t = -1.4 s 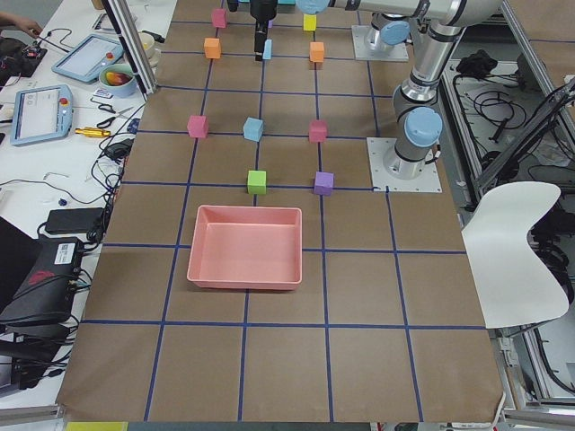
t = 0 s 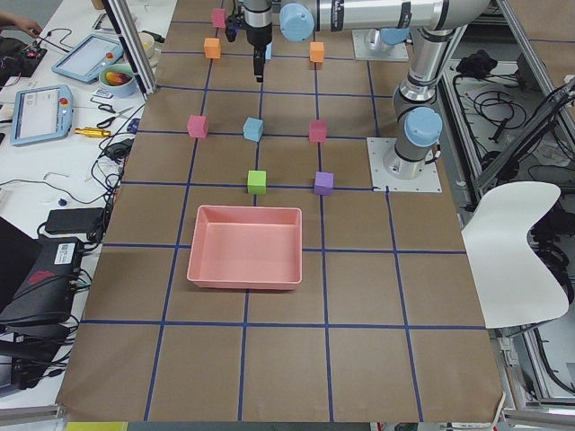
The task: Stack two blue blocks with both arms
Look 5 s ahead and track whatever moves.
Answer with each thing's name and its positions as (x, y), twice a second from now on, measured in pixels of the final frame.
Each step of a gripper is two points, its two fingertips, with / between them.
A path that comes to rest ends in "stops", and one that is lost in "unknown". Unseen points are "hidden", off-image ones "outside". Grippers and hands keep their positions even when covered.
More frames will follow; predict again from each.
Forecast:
light blue block: (253, 129) (253, 129) (253, 129) (252, 129) (251, 127) (249, 126) (244, 120) (253, 100) (264, 83) (278, 80) (291, 76)
light blue block: (264, 49) hidden (264, 49) hidden hidden hidden hidden hidden (293, 89) stops
left gripper: (259, 82)/(260, 74) (247, 110)/(248, 101) (247, 125)/(248, 116) (247, 132)/(248, 122) (248, 132)/(249, 122) (249, 132)/(250, 122) (243, 126)/(244, 116) (253, 106)/(254, 97) (265, 90)/(266, 81) (280, 86)/(280, 77) (293, 82)/(293, 73)
right gripper: outside outside (262, 48)/(263, 41) (266, 53)/(267, 45) (274, 61)/(274, 53) (282, 70)/(282, 62) (290, 85)/(290, 77) outside outside outside outside

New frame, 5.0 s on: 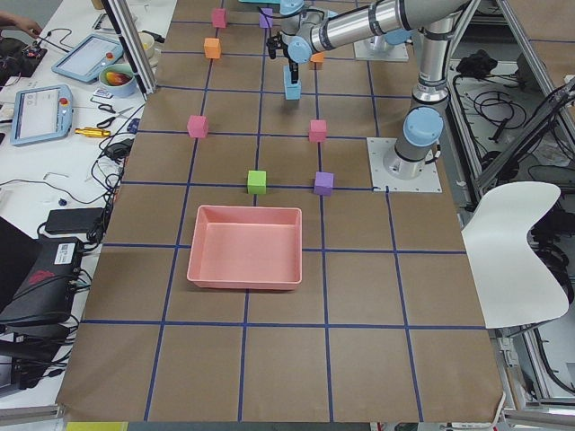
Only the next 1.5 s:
left gripper: (294, 82)/(294, 73) (285, 79)/(285, 71) (275, 77)/(276, 69) (266, 75)/(267, 67)

